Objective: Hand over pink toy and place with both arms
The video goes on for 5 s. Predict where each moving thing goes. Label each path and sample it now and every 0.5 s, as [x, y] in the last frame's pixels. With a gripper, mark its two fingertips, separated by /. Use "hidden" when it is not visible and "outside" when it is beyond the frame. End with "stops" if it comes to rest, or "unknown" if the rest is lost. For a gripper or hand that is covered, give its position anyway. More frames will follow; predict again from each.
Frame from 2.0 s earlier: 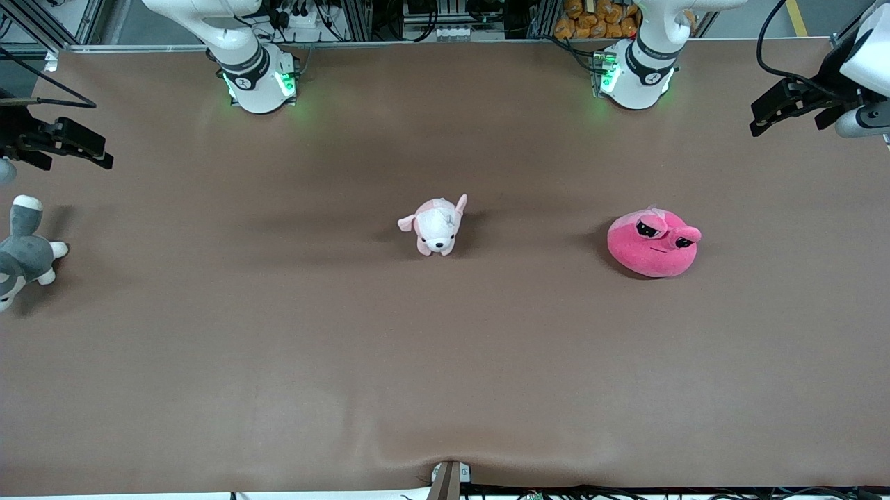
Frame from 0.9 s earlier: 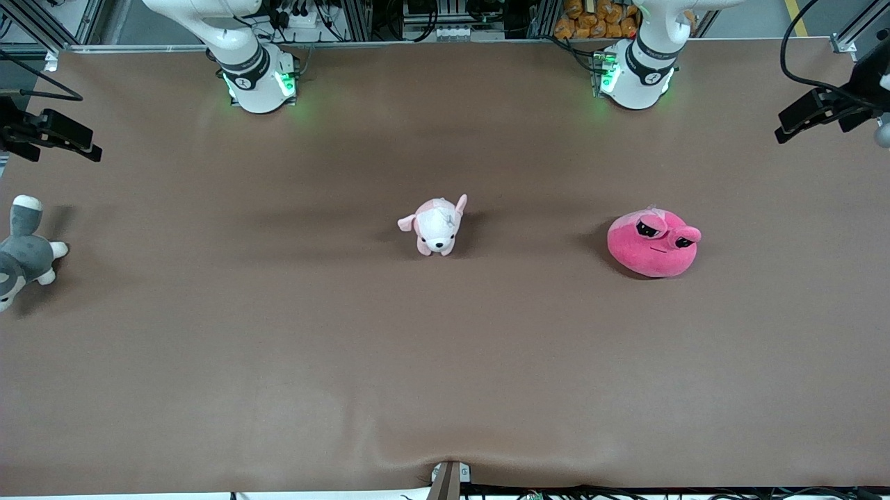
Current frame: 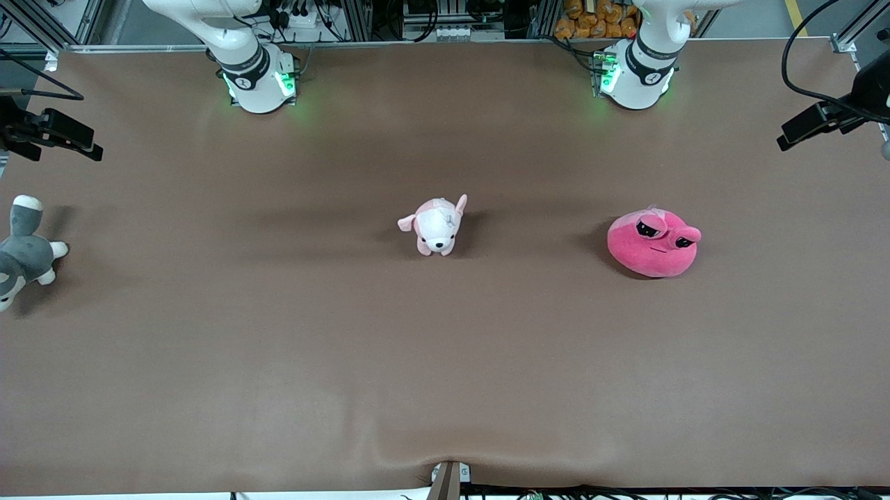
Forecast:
bright pink round plush toy: [654, 243] [654, 243] [654, 243] [654, 243] [653, 244] [651, 244] [629, 241] [564, 232] [499, 223] [438, 223] [403, 234]
robot's left gripper: [785, 147]/[841, 129] [796, 163]/[843, 138] [760, 198]/[782, 161] [735, 224]/[734, 183] [701, 249]/[700, 210] [678, 248]/[679, 223] [673, 232]/[674, 225] [645, 204]/[646, 198] [526, 191]/[526, 185] [436, 201]/[434, 195] [404, 221]/[400, 215]
robot's right gripper: [42, 156]/[99, 155] [41, 155]/[98, 155] [40, 155]/[98, 155] [42, 155]/[99, 154] [42, 155]/[100, 154] [42, 155]/[100, 154] [43, 155]/[100, 154] [50, 165]/[106, 163] [105, 208]/[156, 203] [173, 251]/[220, 243] [230, 249]/[274, 227]

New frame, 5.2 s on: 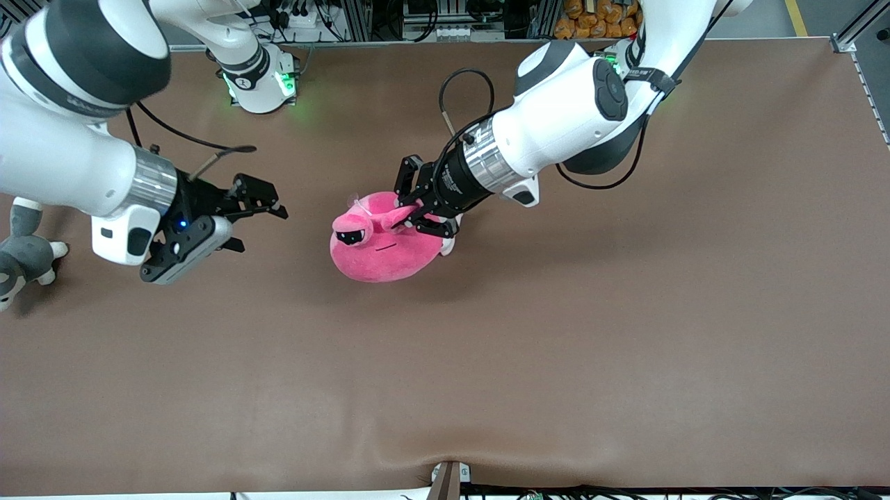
bright pink round plush toy: [387, 239] [380, 235] [373, 232] [375, 232] [378, 232] [344, 236] [278, 243] [210, 249] [196, 250] [205, 248] [213, 247]
robot's left gripper: [393, 221]/[389, 215] [385, 218]/[381, 212] [375, 213]/[372, 207] [376, 215]/[372, 209] [376, 216]/[373, 210] [382, 225]/[374, 210] [476, 264]/[454, 216] [598, 257]/[610, 211] [691, 237]/[725, 203] [755, 188]/[811, 171] [758, 152]/[817, 142]
robot's right gripper: [245, 245]/[285, 213] [259, 250]/[291, 203] [322, 239]/[350, 190] [327, 237]/[353, 190] [340, 224]/[347, 210] [337, 219]/[341, 212] [270, 224]/[275, 217] [168, 234]/[173, 229] [155, 239]/[158, 233] [163, 242]/[165, 236] [175, 243]/[176, 231]

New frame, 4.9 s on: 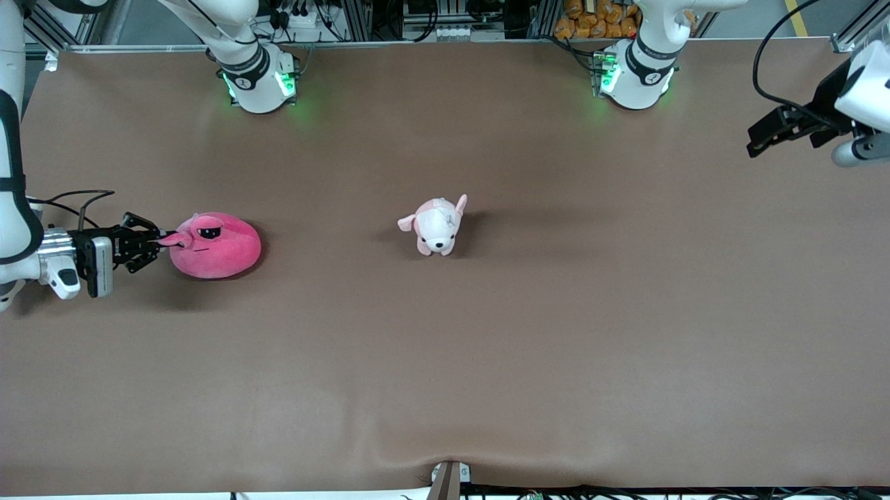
robot's left gripper: [755, 154]/[813, 144] [768, 154]/[828, 145] [764, 157]/[825, 150] [769, 155]/[832, 151] [767, 154]/[829, 150] [770, 151]/[832, 148] [781, 144]/[844, 140] [789, 139]/[853, 134] [786, 137]/[850, 132] [780, 138]/[844, 133] [773, 140]/[836, 136]
robot's right gripper: [176, 240]/[177, 234] [162, 259]/[163, 226] [121, 261]/[129, 223] [110, 258]/[130, 223] [93, 248]/[129, 220] [54, 202]/[111, 188] [33, 165]/[91, 168] [30, 147]/[88, 150] [41, 148]/[96, 149] stops

